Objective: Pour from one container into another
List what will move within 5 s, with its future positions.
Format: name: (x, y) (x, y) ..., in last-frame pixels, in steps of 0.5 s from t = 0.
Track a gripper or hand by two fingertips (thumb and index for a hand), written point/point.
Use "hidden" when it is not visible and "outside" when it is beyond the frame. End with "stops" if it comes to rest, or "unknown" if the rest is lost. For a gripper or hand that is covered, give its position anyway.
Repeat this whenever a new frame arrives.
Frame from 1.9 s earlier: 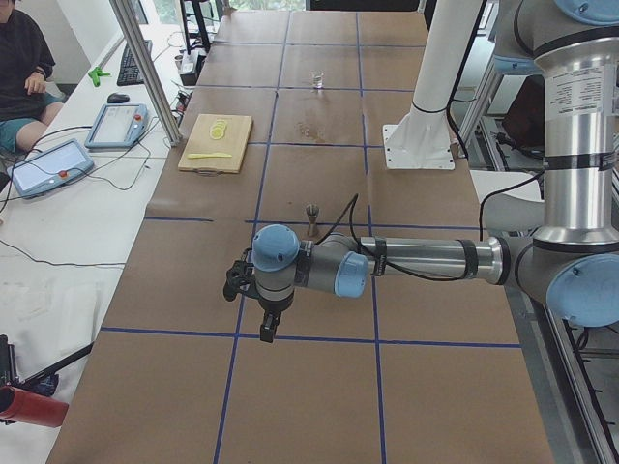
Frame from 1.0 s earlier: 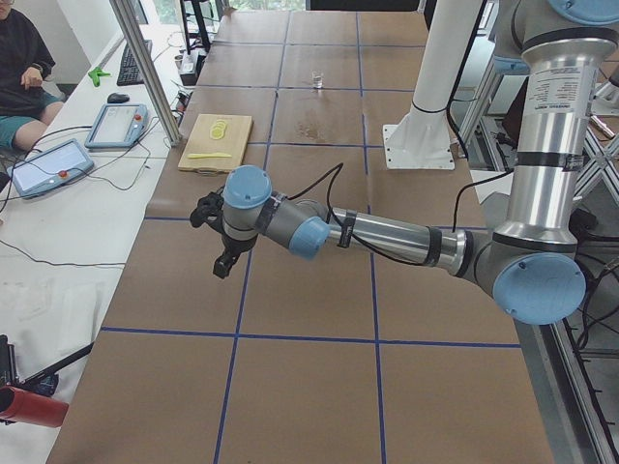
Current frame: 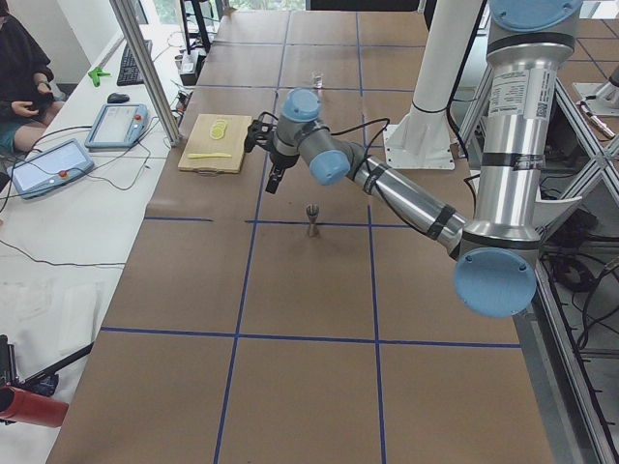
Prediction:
robot's left gripper: (270, 192)/(280, 168) (324, 190)/(322, 167) (354, 207)/(348, 186) (348, 221)/(341, 199) (337, 231)/(331, 209) (335, 232)/(329, 211) (331, 231)/(326, 209) (319, 234)/(314, 214) (307, 231)/(303, 213) (301, 232)/(297, 214) (301, 237)/(297, 220)
robot's right gripper: (314, 4)/outside (314, 4)/outside (322, 2)/outside (325, 16)/(328, 11) (326, 29)/(329, 23) (326, 32)/(329, 28) (328, 43)/(329, 38) (330, 50)/(331, 44) stops

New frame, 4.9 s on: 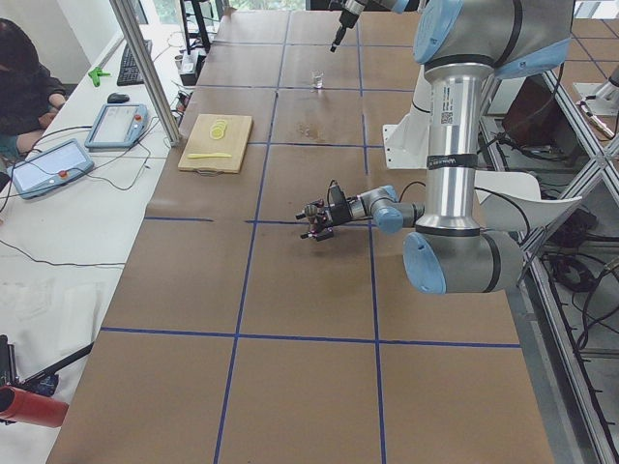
steel jigger: (312, 219) (312, 219) (312, 219) (312, 219) (309, 218) (306, 217) (304, 208) (301, 188) (299, 168) (300, 152) (301, 138)
robot's left gripper: (301, 237)/(297, 219) (301, 236)/(297, 219) (302, 235)/(298, 218) (303, 234)/(300, 218) (303, 233)/(300, 219) (302, 231)/(300, 222) (301, 224)/(300, 219) (298, 205)/(297, 199) (294, 179)/(293, 174) (293, 171)/(294, 166) (294, 143)/(296, 138)

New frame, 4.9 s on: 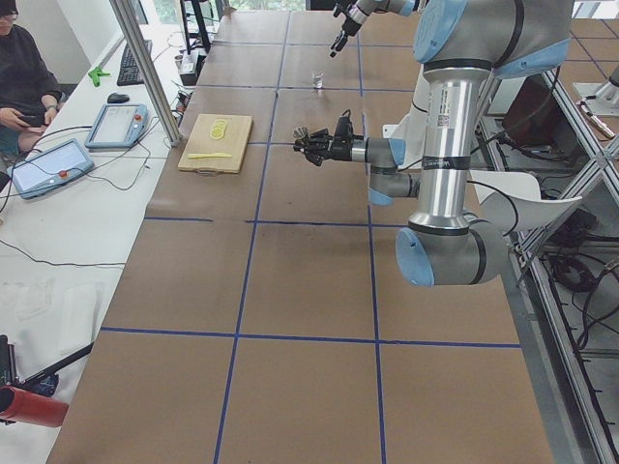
steel jigger: (301, 140) (301, 132) (302, 127) stops
human hand on the right: (46, 116)/(45, 124) (33, 118)/(33, 127) (24, 119)/(25, 129) outside outside outside outside outside outside (0, 106)/(2, 116) (4, 105)/(6, 115)
robot's left gripper: (294, 152)/(296, 147) (295, 136)/(296, 131) stops
robot's right gripper: (331, 58)/(332, 52) (331, 63)/(330, 54) (329, 74)/(328, 64) (327, 82)/(326, 71) (322, 83)/(322, 71) (317, 85)/(318, 73) (316, 86)/(316, 74) (316, 86)/(316, 75) stops

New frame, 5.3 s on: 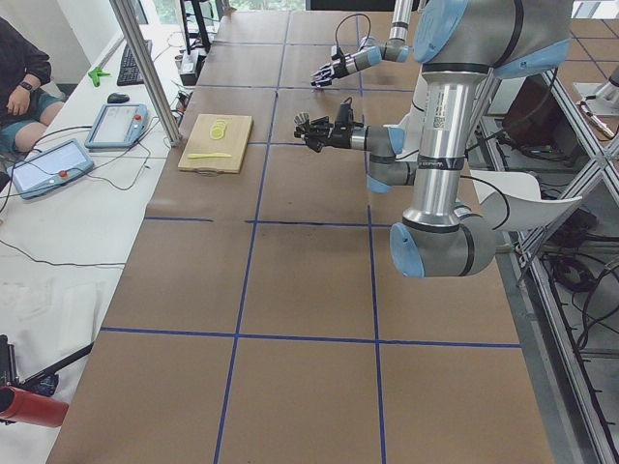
steel jigger: (302, 127) (305, 124) (310, 119) (317, 112) (325, 104) (323, 105) (320, 108) (317, 109) (315, 107) (312, 104) (311, 103)
small clear glass cup: (316, 80) (315, 74) (312, 70) (309, 71) (305, 71) stops
human hand on the right: (9, 104)/(12, 113) (32, 105)/(36, 113) (47, 105)/(53, 112) outside outside outside outside outside outside outside outside
robot's left gripper: (295, 135)/(296, 131) (295, 134)/(297, 130) (305, 126)/(307, 122) (317, 118)/(320, 115) (323, 107)/(327, 105) (320, 112)/(323, 110) (315, 117)/(319, 114) (313, 113)/(317, 110) (308, 110)/(312, 108) stops
robot's right gripper: (311, 85)/(312, 79) (311, 80)/(311, 75) (307, 76)/(306, 69) (302, 76)/(299, 68) (300, 80)/(296, 72) stops

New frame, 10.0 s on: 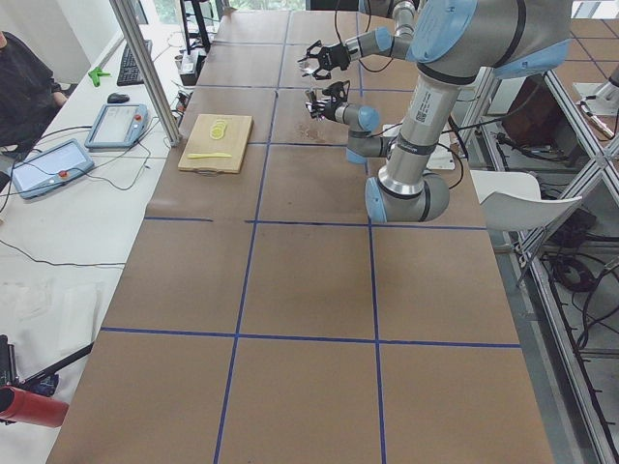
steel jigger: (311, 102) (311, 102) (311, 102) (311, 102) (311, 102) (311, 102) (312, 102) (312, 102) (310, 104) (300, 115) (290, 125)
robot's left gripper: (308, 107)/(311, 105) (308, 107)/(311, 105) (308, 107)/(311, 105) (308, 107)/(311, 105) (308, 107)/(311, 105) (308, 107)/(311, 105) (308, 107)/(311, 105) (308, 107)/(311, 105) (307, 106)/(311, 104) (296, 124)/(299, 121) (277, 138)/(279, 135)

